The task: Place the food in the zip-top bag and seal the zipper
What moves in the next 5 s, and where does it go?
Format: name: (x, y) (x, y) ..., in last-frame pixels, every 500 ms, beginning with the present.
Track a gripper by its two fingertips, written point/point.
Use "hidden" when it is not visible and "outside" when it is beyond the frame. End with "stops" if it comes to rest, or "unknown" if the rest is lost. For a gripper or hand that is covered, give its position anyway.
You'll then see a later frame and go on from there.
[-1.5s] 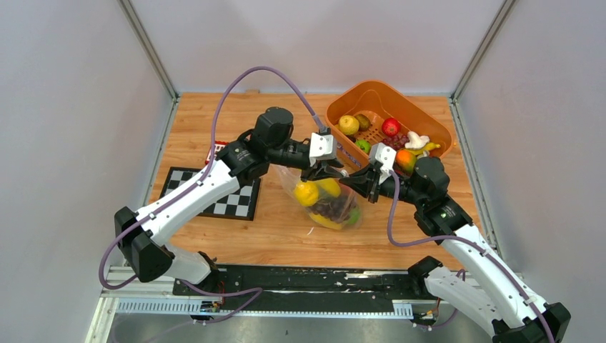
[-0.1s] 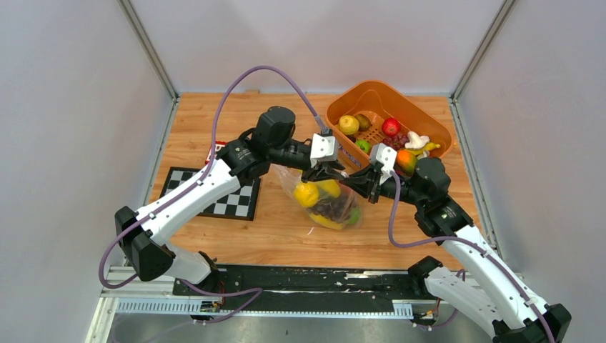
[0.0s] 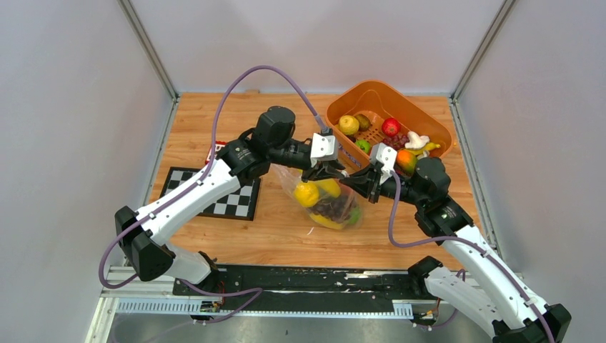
robot's left gripper: (345, 171)/(345, 178) (345, 174)/(345, 174) (339, 175)/(339, 175) (323, 171)/(323, 171) (306, 169)/(306, 169) (306, 166)/(306, 166) (307, 168)/(307, 168) (303, 170)/(303, 170) (280, 170)/(280, 170) (267, 167)/(267, 167) (239, 135)/(264, 158)
robot's right gripper: (339, 180)/(340, 179) (342, 179)/(342, 178) (343, 179)/(343, 178) (344, 179)/(344, 178) (345, 179)/(345, 178) (333, 179)/(338, 162) (327, 174)/(329, 166) (332, 172)/(332, 171) (335, 172)/(335, 171) (335, 171)/(335, 171) (324, 161)/(324, 160)

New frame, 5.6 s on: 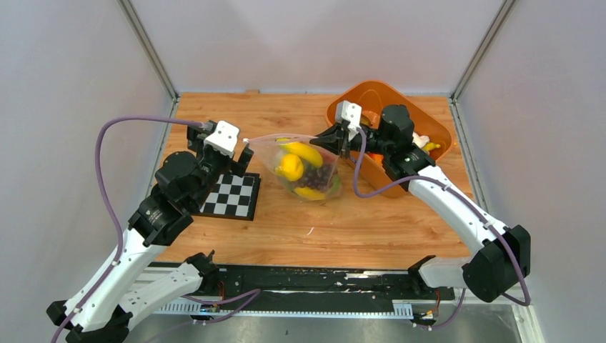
clear zip-top bag of food: (301, 167) (305, 181) (307, 183) (309, 185) (311, 187) (301, 163) (297, 150) (307, 173) (310, 196) (312, 203) (312, 205)
robot's left gripper: (216, 127)/(248, 143) (240, 131)/(267, 154) (284, 153)/(293, 184) (291, 153)/(298, 178) (295, 167)/(295, 167) (290, 144)/(290, 144) (292, 124)/(292, 124) (307, 196)/(307, 196) (308, 236)/(308, 236) (316, 250)/(316, 250) (313, 239)/(317, 249)
robot's right gripper: (310, 139)/(311, 138) (311, 163)/(311, 162) (312, 165)/(312, 164) (313, 166)/(313, 165) (313, 166)/(313, 165) (311, 158)/(321, 132) (330, 151)/(349, 124) (339, 169)/(358, 148) (345, 167)/(368, 153) stops

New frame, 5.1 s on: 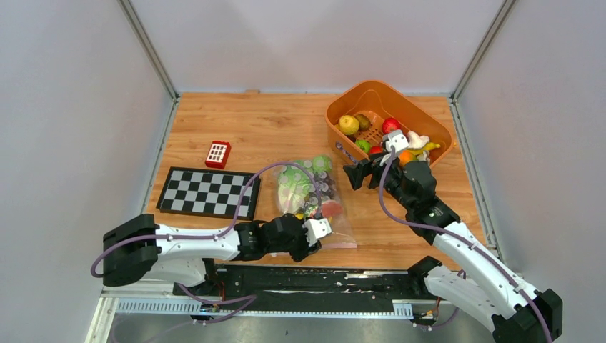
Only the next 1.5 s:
robot's left gripper: (313, 239)/(317, 251) (318, 221)/(324, 245) (300, 195)/(315, 221) (224, 152)/(253, 154)
robot's right gripper: (344, 166)/(367, 155) (344, 166)/(367, 156) (344, 166)/(367, 156) (371, 144)/(397, 140)

